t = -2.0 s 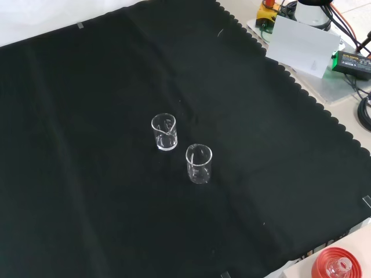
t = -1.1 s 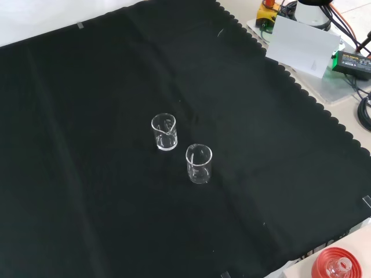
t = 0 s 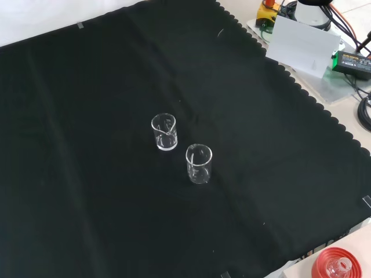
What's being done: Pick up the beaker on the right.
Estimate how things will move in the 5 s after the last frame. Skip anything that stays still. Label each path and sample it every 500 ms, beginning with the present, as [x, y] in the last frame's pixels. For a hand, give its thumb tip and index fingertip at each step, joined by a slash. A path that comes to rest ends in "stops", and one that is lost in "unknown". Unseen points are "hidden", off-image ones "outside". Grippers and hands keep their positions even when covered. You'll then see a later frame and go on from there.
white and black robot hand: outside outside [155, 38]/[117, 30] [155, 46]/[115, 39] [154, 59]/[113, 56] [156, 71]/[114, 71] [162, 80]/[120, 84] [167, 89]/[124, 97] [167, 97]/[126, 107] [169, 102]/[129, 114] [176, 103]/[136, 116]

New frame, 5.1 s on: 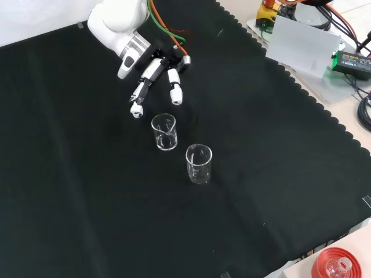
white and black robot hand: [177, 103]/[137, 116] [181, 107]/[141, 119] [180, 112]/[141, 123] [182, 117]/[142, 128] [182, 121]/[142, 133] [182, 123]/[143, 136] [183, 124]/[144, 136] [183, 125]/[145, 137] [182, 126]/[146, 138] [182, 127]/[149, 139] [182, 127]/[150, 139]

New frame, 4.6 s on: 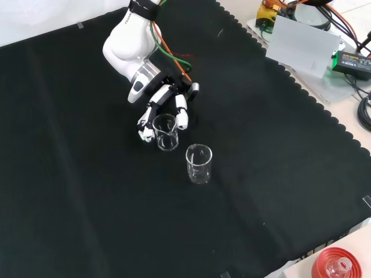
clear glass beaker: [166, 133] [166, 133] [166, 133] [167, 133] [166, 128] [166, 123] [166, 120] [166, 117] [167, 114] [168, 112] [169, 110]
white and black robot hand: [182, 127]/[150, 140] [181, 127]/[150, 139] [181, 128]/[151, 140] [181, 130]/[153, 142] [181, 127]/[154, 136] [180, 123]/[153, 132] [181, 119]/[153, 129] [181, 115]/[152, 125] [182, 113]/[153, 123] [184, 111]/[154, 121] [185, 109]/[155, 119]

